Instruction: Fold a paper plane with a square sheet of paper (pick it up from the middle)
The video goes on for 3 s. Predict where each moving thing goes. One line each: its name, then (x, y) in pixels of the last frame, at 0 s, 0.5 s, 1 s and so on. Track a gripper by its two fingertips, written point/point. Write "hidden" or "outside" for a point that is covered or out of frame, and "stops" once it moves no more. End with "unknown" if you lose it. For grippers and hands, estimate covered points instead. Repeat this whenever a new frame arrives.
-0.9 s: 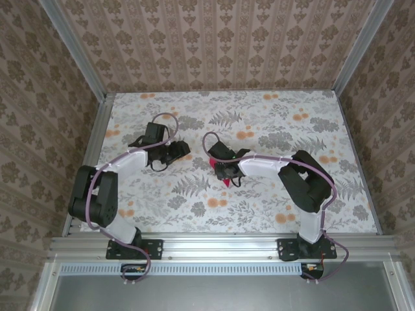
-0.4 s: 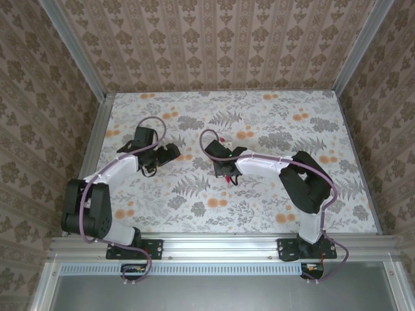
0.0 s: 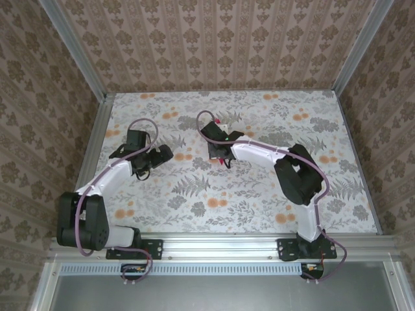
robot's left gripper: (149, 167)/(168, 156) (149, 169)/(168, 158) (149, 170)/(168, 159) (133, 157)/(154, 147) (112, 161)/(133, 150) (115, 158)/(137, 152) (126, 150)/(148, 150)
robot's right gripper: (220, 150)/(220, 150) (218, 155)/(220, 154) (217, 155)/(222, 154) (228, 129)/(248, 129) (289, 140)/(314, 145) (293, 144)/(316, 150) (280, 144)/(303, 146)

